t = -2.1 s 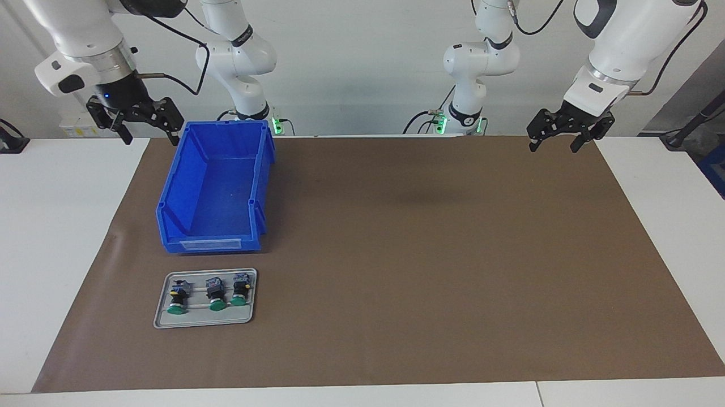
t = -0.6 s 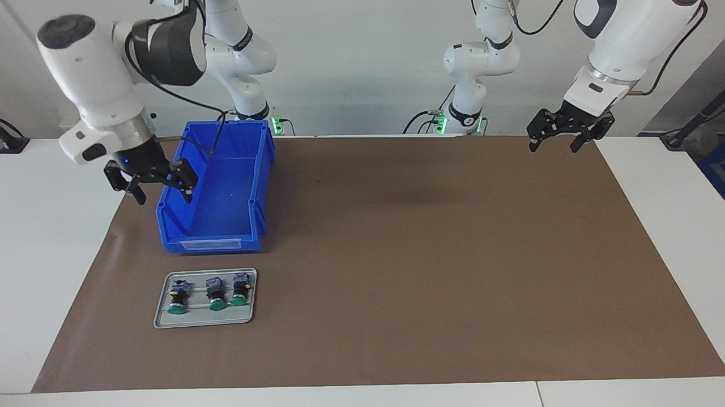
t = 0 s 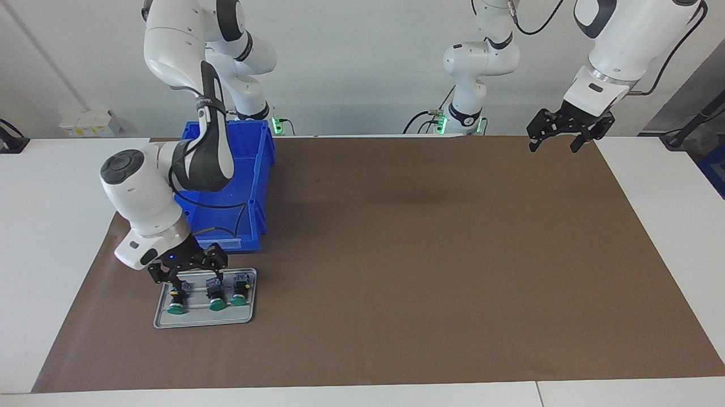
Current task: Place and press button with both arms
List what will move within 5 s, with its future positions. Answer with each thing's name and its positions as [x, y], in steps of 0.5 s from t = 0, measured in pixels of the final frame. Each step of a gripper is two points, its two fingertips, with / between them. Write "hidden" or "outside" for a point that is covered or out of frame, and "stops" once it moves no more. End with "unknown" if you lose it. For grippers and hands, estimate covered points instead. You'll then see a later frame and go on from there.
green-capped push button: [215, 294] [215, 294] [215, 294] [215, 294] [211, 294] [237, 283] [284, 265] [323, 251] [351, 243] [378, 235] [377, 236]
robot's right gripper: [181, 288]/[220, 278] [190, 302]/[224, 289] [193, 302]/[223, 290] [198, 299]/[227, 288] [205, 296]/[220, 292] [203, 280]/[220, 279] [270, 259]/[283, 267] [334, 242]/[339, 253] [375, 232]/[377, 243] stops

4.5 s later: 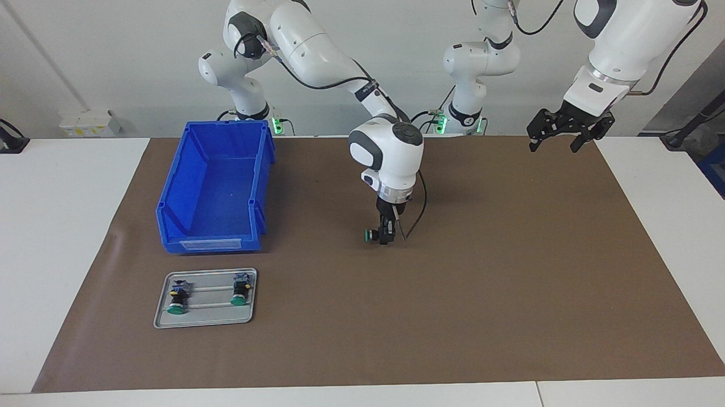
robot's left gripper: [535, 148]/[574, 148] [535, 148]/[574, 148] [535, 149]/[574, 149] [526, 153]/[568, 159] [488, 157]/[523, 178] [442, 173]/[464, 197] [403, 196]/[419, 222] [387, 210]/[402, 236] [369, 226]/[383, 251] [363, 226]/[375, 250] [363, 232]/[374, 253]
robot's right gripper: [382, 234]/[383, 244] [378, 232]/[380, 244] [374, 219]/[381, 242] [313, 214]/[330, 237] [219, 219]/[250, 236] [154, 186]/[192, 196] [124, 142]/[167, 148] [132, 146]/[175, 150] [133, 145]/[176, 149] [137, 145]/[179, 148] [144, 145]/[185, 147]

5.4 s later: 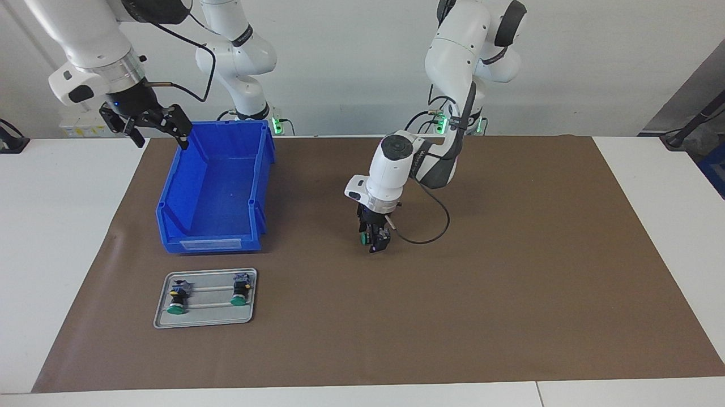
green-capped push button: [376, 237] [376, 237] [376, 237] [380, 237] [398, 235] [419, 232] [440, 229] [461, 226] [457, 218] [451, 209] [447, 205]
robot's left gripper: [361, 234]/[372, 253] [360, 236]/[370, 253] [358, 237]/[367, 252] [361, 240]/[367, 250] [376, 239]/[384, 249] [410, 234]/[420, 245] [446, 238]/[456, 249] [452, 224]/[462, 235] [440, 206]/[449, 218] [442, 197]/[449, 207] [442, 196]/[452, 209]

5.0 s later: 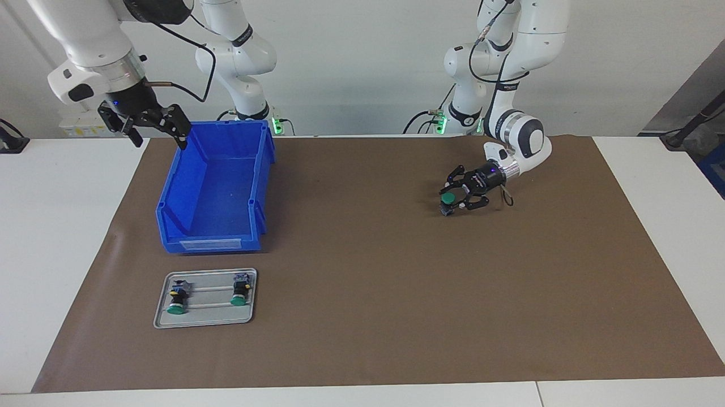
robot's left gripper: [442, 196]/[452, 209] [447, 191]/[463, 212] [458, 187]/[472, 209] [470, 179]/[478, 194] [481, 184]/[481, 184] [471, 191]/[472, 191] [458, 198]/[458, 198] [453, 198]/[453, 198] [453, 200]/[454, 200] [453, 199]/[453, 200] [468, 194]/[468, 194]

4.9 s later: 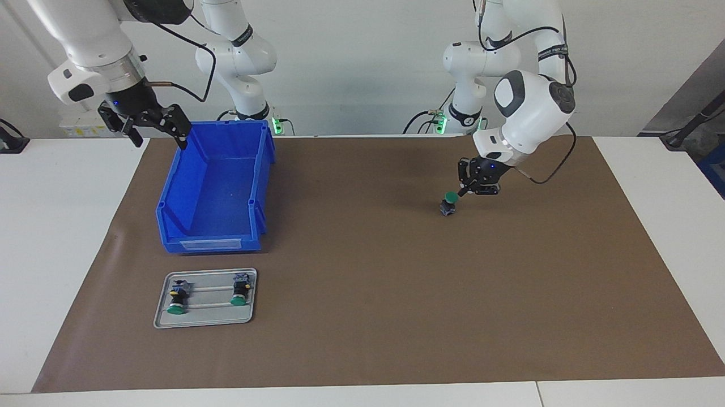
robot's left gripper: [461, 195]/[462, 195] [509, 189]/[510, 189] [537, 160]/[552, 163] [538, 130]/[579, 135] [536, 134]/[577, 138] [529, 141]/[568, 144] [532, 140]/[571, 142] [536, 140]/[576, 141] stops
robot's right gripper: [141, 144]/[183, 147] [141, 144]/[183, 147] [142, 144]/[183, 147] [195, 152]/[237, 152] [322, 161]/[359, 162] [401, 183]/[434, 184] [439, 201]/[471, 197] [442, 200]/[471, 195] [438, 203]/[467, 198] [446, 206]/[457, 204] [442, 212]/[453, 210]

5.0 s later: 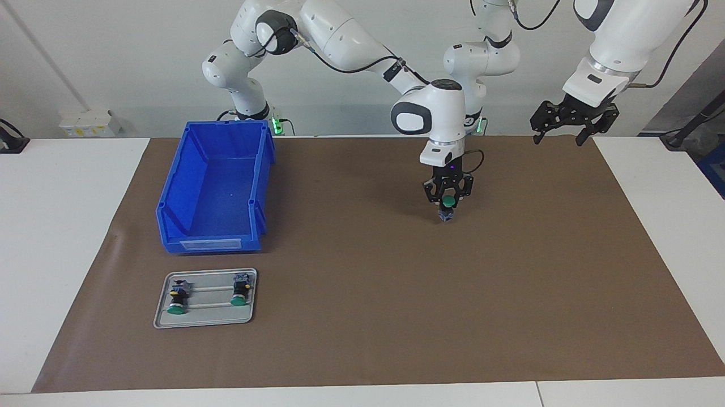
green-capped push button: [447, 208] [375, 216] [286, 219] [209, 214] [207, 215] [213, 216] stops
robot's right gripper: [442, 212]/[453, 210] [383, 222]/[398, 221] [275, 223]/[291, 222] [188, 216]/[203, 214] [204, 215]/[217, 214] [215, 217]/[228, 216] [203, 214]/[234, 212] [183, 193]/[219, 194] [151, 152]/[192, 155] [112, 144]/[154, 149] [114, 143]/[157, 147]

